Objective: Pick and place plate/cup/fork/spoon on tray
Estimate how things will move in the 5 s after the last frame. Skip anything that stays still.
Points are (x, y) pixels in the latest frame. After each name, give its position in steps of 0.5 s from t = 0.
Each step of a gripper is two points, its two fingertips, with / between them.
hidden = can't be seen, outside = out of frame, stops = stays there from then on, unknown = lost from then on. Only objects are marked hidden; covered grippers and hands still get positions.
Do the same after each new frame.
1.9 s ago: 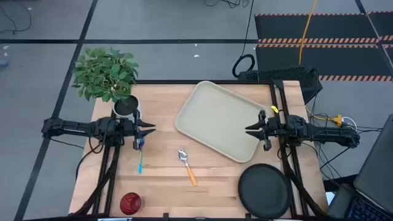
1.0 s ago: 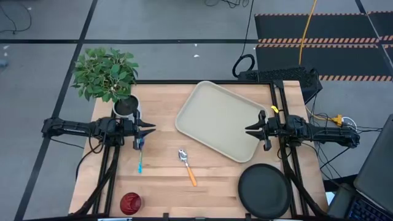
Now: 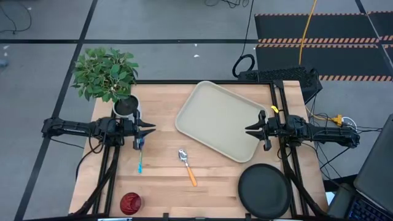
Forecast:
robot's left gripper: (156, 126)/(156, 130) (156, 126)/(156, 130) (156, 126)/(156, 130) (156, 126)/(156, 130) (152, 121)/(151, 125) (148, 112)/(148, 115) (173, 113)/(174, 116) (175, 117)/(176, 121) (174, 126)/(174, 130) (174, 128)/(174, 132) (175, 125)/(175, 129)
robot's right gripper: (245, 133)/(245, 130) (246, 131)/(246, 128) (250, 128)/(249, 124) (241, 115)/(242, 107) (221, 134)/(223, 127) (212, 148)/(213, 140) (200, 162)/(201, 155) (206, 172)/(208, 164) (233, 175)/(234, 167) (254, 166)/(255, 159) (261, 165)/(263, 159)

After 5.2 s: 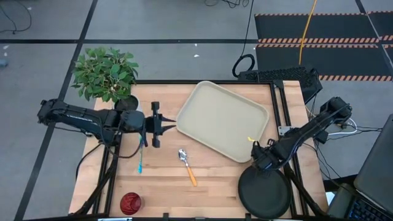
black plate: (265, 191) (250, 176) (236, 162) (222, 147) (221, 125) (221, 122) stops
robot's left gripper: (176, 121)/(176, 125) (177, 115)/(177, 119) (177, 115)/(177, 119) (177, 121)/(177, 125) (174, 120)/(174, 124) (174, 120)/(174, 124) (174, 121)/(173, 125) (174, 121)/(173, 125) (172, 113)/(172, 116) (165, 107)/(166, 111) (167, 129)/(167, 133)
robot's right gripper: (262, 165)/(264, 159) (265, 166)/(266, 166) (252, 165)/(252, 165) (239, 131)/(239, 131) (238, 112)/(238, 112) (235, 107)/(236, 106) (234, 107)/(237, 104) (235, 106)/(239, 102) (225, 121)/(227, 117) (200, 169)/(200, 165) (196, 176)/(195, 171)

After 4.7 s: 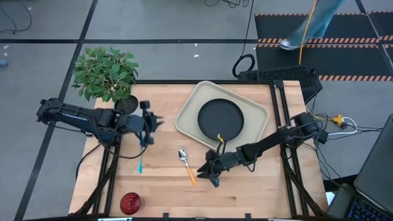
spoon with orange handle: (187, 167) (187, 167) (187, 167) (187, 167) (187, 167) (187, 167) (187, 167) (187, 168) (189, 167) (196, 163) (204, 159)
robot's left gripper: (164, 119)/(164, 123) (169, 131)/(169, 135) (170, 135)/(170, 138) (165, 123)/(166, 126) (166, 124)/(167, 128) (165, 117)/(167, 120) (159, 104)/(161, 107) (156, 101)/(158, 104) (157, 111)/(159, 114) stops
robot's right gripper: (197, 175)/(197, 171) (192, 169)/(191, 164) (195, 166)/(194, 160) (195, 168)/(193, 162) (190, 170)/(185, 165) (190, 172)/(190, 166) (185, 171)/(189, 166) (185, 173)/(190, 169) (190, 172)/(193, 169) (199, 170)/(199, 170) (206, 158)/(206, 158)

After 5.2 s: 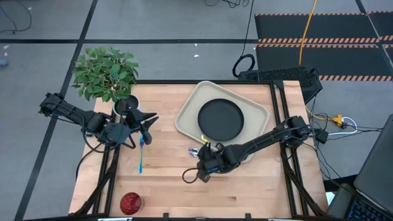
spoon with orange handle: (206, 158) (207, 158) (207, 158) (210, 157) (226, 152) (242, 147) (254, 142) (253, 142) (248, 134) stops
robot's left gripper: (157, 114)/(159, 117) (157, 115)/(159, 118) (157, 115)/(159, 118) (157, 115)/(159, 118) (157, 114)/(159, 118) (158, 114)/(160, 117) (160, 111)/(161, 115) (160, 112)/(161, 115) (159, 112)/(160, 116) (155, 119)/(156, 123) (149, 123)/(150, 128)
robot's right gripper: (204, 163)/(204, 162) (204, 167)/(208, 159) (207, 164)/(210, 158) (209, 161)/(210, 160) (204, 162)/(205, 161) (249, 148)/(250, 148) (255, 146)/(256, 146) (256, 144)/(257, 144) (245, 135)/(246, 135) (240, 135)/(241, 135) (242, 135)/(243, 136)

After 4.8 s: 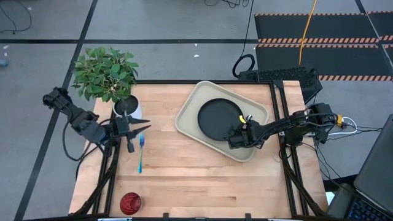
robot's left gripper: (151, 121)/(151, 126) (149, 126)/(149, 130) (149, 127)/(149, 131) (148, 129)/(148, 134) (148, 129)/(148, 133) (148, 129)/(148, 133) (148, 129)/(148, 133) (148, 128)/(148, 133) (147, 127)/(148, 132) (148, 125)/(149, 130) (150, 112)/(152, 116)
robot's right gripper: (241, 135)/(242, 135) (243, 136)/(244, 136) (246, 135)/(247, 135) (248, 136)/(250, 137) (248, 137)/(250, 138) (245, 136)/(250, 138) (245, 138)/(251, 140) (230, 153)/(236, 150) (228, 163)/(232, 158) (237, 163)/(239, 157) (236, 162)/(237, 158)

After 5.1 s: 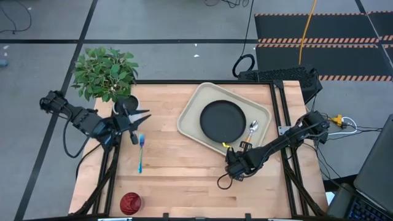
black plate: (223, 122) (209, 126) (207, 135) (205, 143) stops
spoon with orange handle: (249, 137) (237, 135) (236, 141) (235, 146) (235, 147) stops
beige tray: (224, 123) (208, 128) (206, 136) (205, 143) (205, 145) stops
robot's left gripper: (151, 110)/(152, 114) (151, 106)/(153, 110) (158, 112)/(160, 116) (164, 117)/(165, 120) (164, 117)/(166, 120) (164, 117)/(166, 120) (164, 116)/(166, 120) (170, 118)/(172, 121) (175, 142)/(175, 145) (160, 183)/(161, 187) (138, 201)/(138, 205)
robot's right gripper: (235, 162)/(235, 160) (232, 164)/(232, 163) (235, 174)/(235, 173) (236, 179)/(236, 177) (237, 179)/(237, 178) (235, 184)/(236, 177) (235, 182)/(235, 174) (231, 154)/(232, 146) (239, 133)/(242, 126) (244, 132)/(246, 124) (243, 135)/(245, 127)

